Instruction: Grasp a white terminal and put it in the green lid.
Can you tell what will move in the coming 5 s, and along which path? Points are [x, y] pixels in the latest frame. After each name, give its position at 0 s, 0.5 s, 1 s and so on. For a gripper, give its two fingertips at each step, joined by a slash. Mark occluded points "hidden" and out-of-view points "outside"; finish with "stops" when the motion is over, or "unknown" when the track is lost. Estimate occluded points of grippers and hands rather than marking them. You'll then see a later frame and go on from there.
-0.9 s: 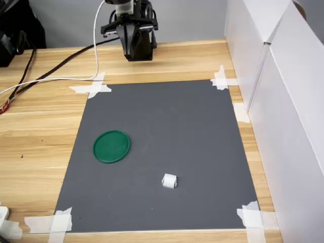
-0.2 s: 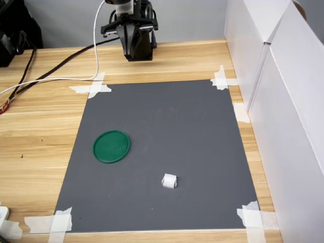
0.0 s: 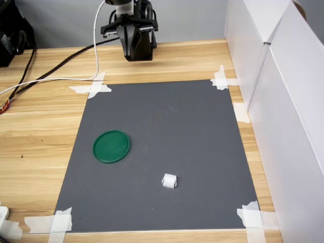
gripper: [131, 62]/[131, 62] [135, 64]/[135, 64] [131, 64]/[131, 64] [133, 71]/[133, 71] [126, 82]/[126, 82] [132, 88]/[132, 88] [169, 112]/[166, 116] [181, 124]/[157, 150] [188, 127]/[168, 154] [183, 151]/[163, 177] [183, 161]/[161, 186]

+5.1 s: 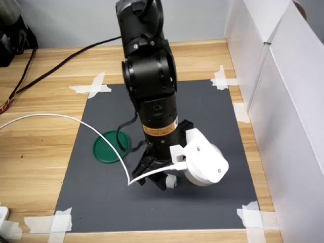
white terminal: [170, 181] [170, 181] [171, 181] [153, 164] [131, 143] [116, 131] [112, 135] [109, 138] [106, 140] [104, 141] [103, 141]
gripper: [183, 163]/[161, 187] [182, 167]/[162, 191] [179, 171]/[166, 188] [178, 171]/[167, 183] [149, 146]/[134, 157] [120, 126]/[106, 136] [120, 128]/[107, 137] [114, 132]/[101, 141] [118, 132]/[100, 144] [111, 73]/[97, 75] [88, 7]/[88, 7]

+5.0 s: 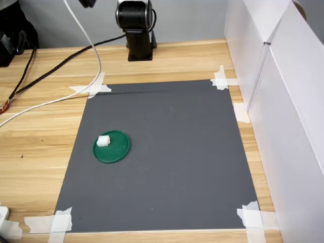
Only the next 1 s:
gripper: [88, 7]/[88, 7] [116, 39]/[116, 39] [124, 54]/[124, 54]

